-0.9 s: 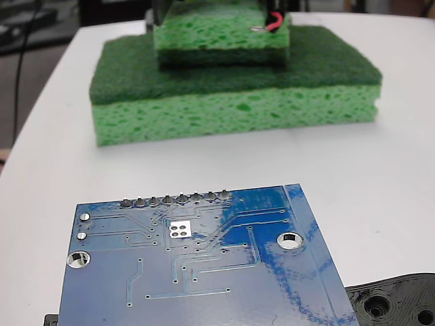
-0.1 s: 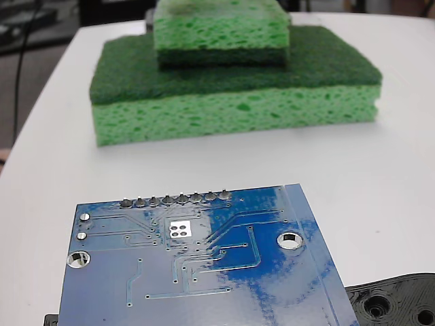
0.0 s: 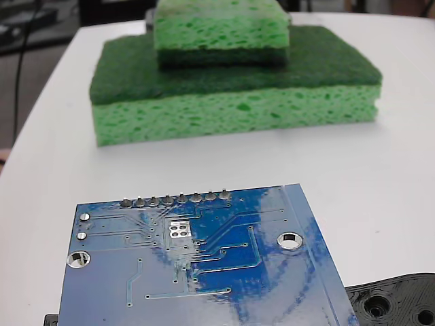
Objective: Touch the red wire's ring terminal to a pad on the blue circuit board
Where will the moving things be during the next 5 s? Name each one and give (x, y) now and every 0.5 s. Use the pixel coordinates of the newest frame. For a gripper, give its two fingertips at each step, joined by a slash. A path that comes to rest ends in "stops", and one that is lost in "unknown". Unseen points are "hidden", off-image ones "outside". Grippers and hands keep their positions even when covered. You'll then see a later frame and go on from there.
red wire with ring terminal: hidden hidden (197, 4) (200, 116) (206, 154) (211, 173) (211, 186) (206, 189) (219, 167) (276, 54) hidden
black robot gripper: outside outside (24, 38)/(207, 0) (22, 124)/(204, 84) (30, 153)/(209, 113) (38, 168)/(213, 128) (40, 179)/(211, 139) (38, 182)/(207, 143) (57, 161)/(219, 127) (137, 58)/(272, 45) outside

